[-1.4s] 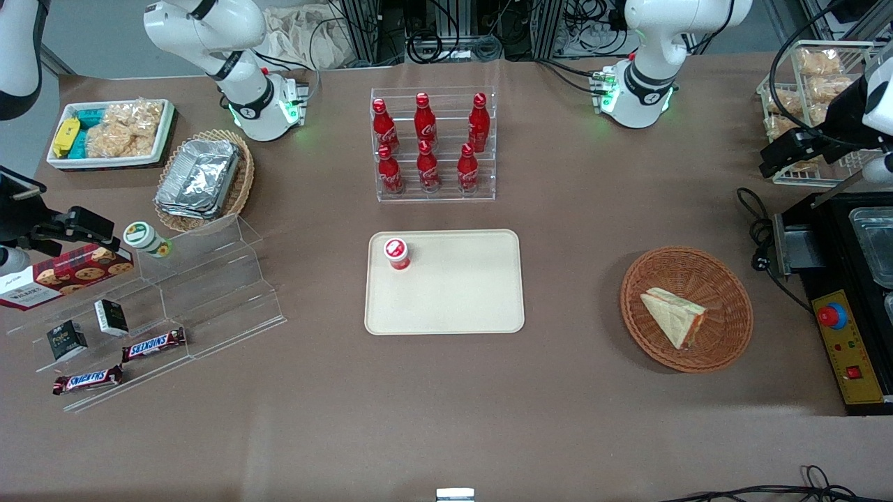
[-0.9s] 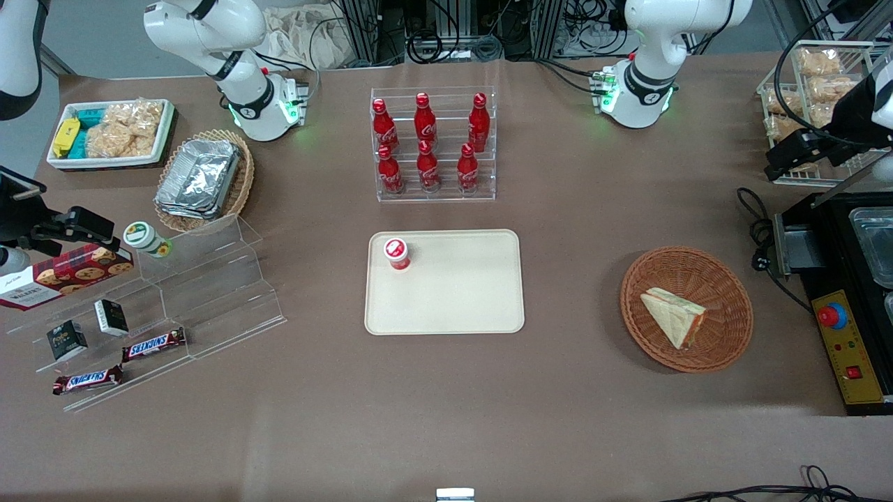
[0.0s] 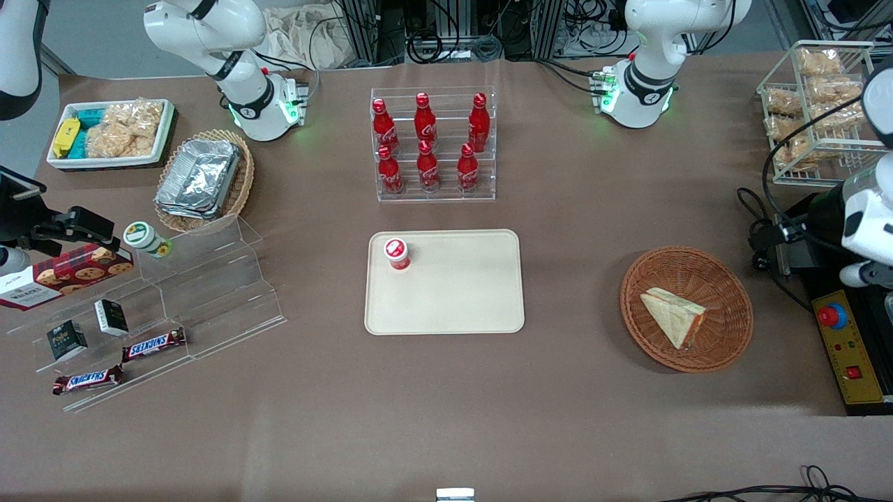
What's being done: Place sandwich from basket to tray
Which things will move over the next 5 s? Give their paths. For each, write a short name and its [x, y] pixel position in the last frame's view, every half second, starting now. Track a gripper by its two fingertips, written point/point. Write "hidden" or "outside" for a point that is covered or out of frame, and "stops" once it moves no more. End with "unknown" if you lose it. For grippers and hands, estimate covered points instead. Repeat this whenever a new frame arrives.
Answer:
triangular sandwich: [675, 315] [675, 315] [675, 315] [677, 314] [682, 311] [686, 308] [707, 254] [672, 185] [581, 178] [521, 218] [510, 255]
gripper: [758, 251]/[804, 235] [735, 293]/[772, 273] [713, 323]/[742, 300] [688, 336]/[713, 314] [681, 333]/[700, 317] [693, 328]/[698, 324] [743, 268]/[749, 265] [702, 184]/[709, 180] [578, 160]/[585, 157] [510, 236]/[515, 232] [497, 282]/[502, 279]

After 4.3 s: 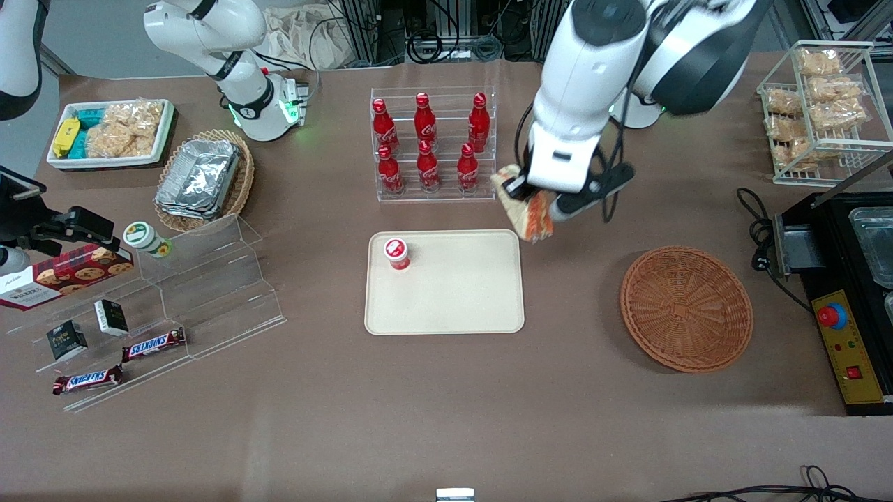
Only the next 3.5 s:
triangular sandwich: [525, 205] [514, 242] [503, 279] stops
gripper: [531, 209]/[537, 205] [497, 271]/[502, 267] [499, 293]/[504, 290] [494, 301]/[510, 291] [513, 306]/[546, 277] [595, 282]/[626, 246] [692, 265]/[732, 234] [775, 229]/[830, 211]

